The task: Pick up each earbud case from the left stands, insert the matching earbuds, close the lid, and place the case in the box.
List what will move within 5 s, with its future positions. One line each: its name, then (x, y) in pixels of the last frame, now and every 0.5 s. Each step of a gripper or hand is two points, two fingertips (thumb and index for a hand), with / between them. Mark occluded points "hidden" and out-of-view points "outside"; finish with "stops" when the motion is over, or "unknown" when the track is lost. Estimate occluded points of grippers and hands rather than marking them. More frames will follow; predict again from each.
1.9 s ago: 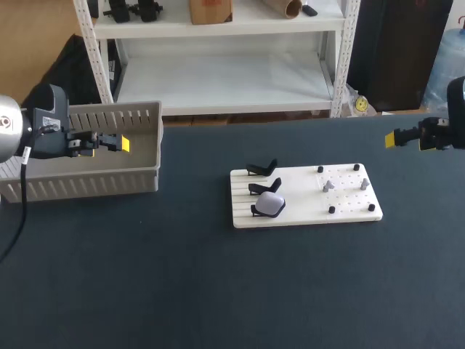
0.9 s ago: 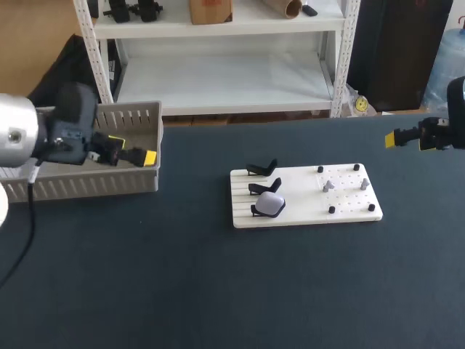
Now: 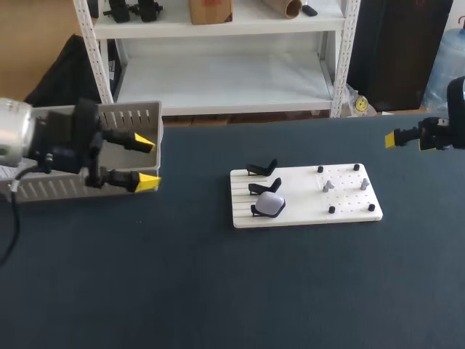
human hand: outside outside outside outside outside outside (213, 76)/(203, 80) (421, 47)/(411, 56) outside outside outside
robot's left gripper: (155, 149)/(159, 180) (203, 166)/(207, 198) (238, 178)/(242, 210) (251, 185)/(257, 214) (253, 190)/(259, 219) (261, 192)/(266, 220) (265, 194)/(269, 216) (267, 197)/(270, 214) (269, 202)/(271, 215) stops

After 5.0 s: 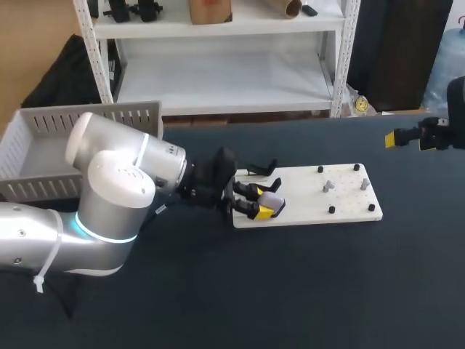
lavender earbud case: (270, 204) (268, 191) (266, 179) (277, 162) (293, 156) (304, 158) (302, 159) (293, 160) (283, 160) (275, 161) (275, 161)
robot's left gripper: (269, 202)/(271, 213) (270, 203)/(271, 211) (265, 183)/(266, 191) (275, 164)/(276, 172) (294, 156)/(295, 164) (305, 159)/(305, 168) (303, 162)/(303, 171) (296, 165)/(297, 174) (284, 164)/(285, 173) (279, 165)/(280, 174) (278, 165)/(280, 174)
robot's right gripper: (389, 143)/(420, 146) (389, 143)/(420, 146) (389, 143)/(420, 146) (353, 155)/(384, 154) (323, 172)/(355, 168) (310, 173)/(343, 168) (313, 168)/(346, 163) (320, 160)/(353, 155) (350, 175)/(385, 167) (364, 179)/(401, 168) (367, 183)/(406, 170)

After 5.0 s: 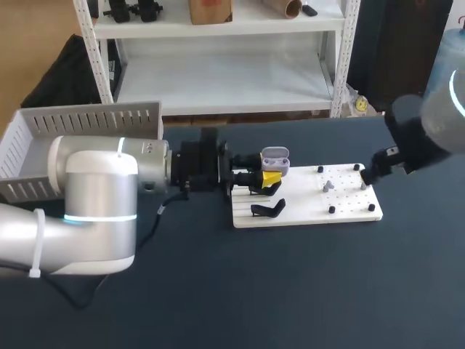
lavender earbud: (365, 182) hidden (365, 182) (365, 182) (365, 182) (365, 182) (366, 182) (368, 181) (369, 178) (370, 170) (371, 169)
robot's right gripper: (367, 183)/(406, 170) (372, 197)/(405, 171) (357, 197)/(389, 173) (357, 194)/(379, 179) (361, 194)/(380, 181) (362, 191)/(379, 180) (364, 189)/(376, 181) (367, 188)/(373, 184) (367, 178)/(373, 174) (368, 171)/(375, 166) (366, 169)/(374, 164)

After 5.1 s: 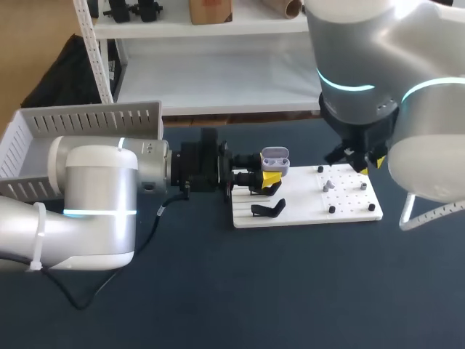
lavender earbud: (371, 169) (371, 169) hidden hidden hidden (292, 146) (282, 159) (279, 160) (278, 161) (278, 159) hidden
robot's right gripper: (367, 169)/(374, 164) (367, 170)/(375, 165) (350, 162)/(360, 159) (320, 158)/(330, 158) (312, 152)/(322, 153) (294, 147)/(304, 149) (282, 161)/(291, 163) (279, 158)/(288, 160) stops

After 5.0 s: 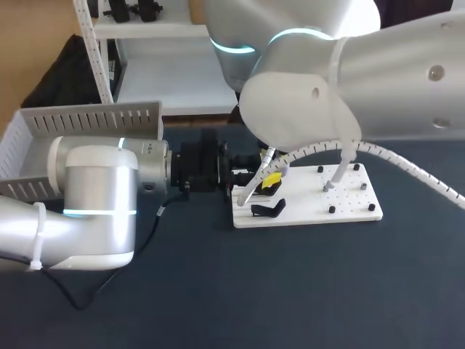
human hand: outside outside (135, 52)/(145, 60) (3, 44)/(13, 50) (3, 57)/(12, 60) outside outside outside outside outside outside
robot's right gripper: (279, 158)/(287, 161) (281, 161)/(289, 164) (281, 164)/(289, 167) (274, 160)/(289, 165) (276, 148)/(297, 155) (297, 144)/(339, 158) (297, 143)/(345, 162) (303, 144)/(350, 162) (322, 165)/(367, 177) (321, 167)/(365, 181) (318, 186)/(352, 198)

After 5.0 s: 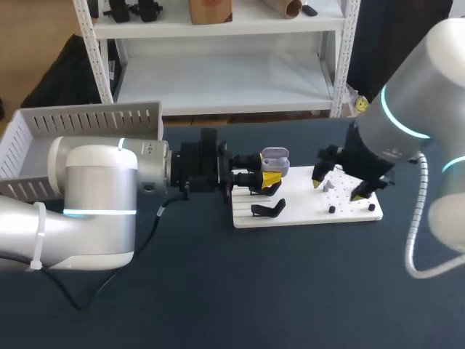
lavender earbud: (330, 185) (330, 185) (330, 185) (330, 185) (330, 185) (330, 186) (330, 185) (330, 180) (338, 172) (337, 164) (318, 167)
robot's right gripper: (318, 186)/(352, 198) (315, 185)/(339, 193) (320, 186)/(340, 193) (321, 186)/(338, 192) (323, 187)/(336, 191) (324, 187)/(336, 192) (327, 190)/(334, 192) (328, 179)/(336, 181) (340, 170)/(348, 172) (335, 161)/(344, 162) (316, 167)/(325, 166)

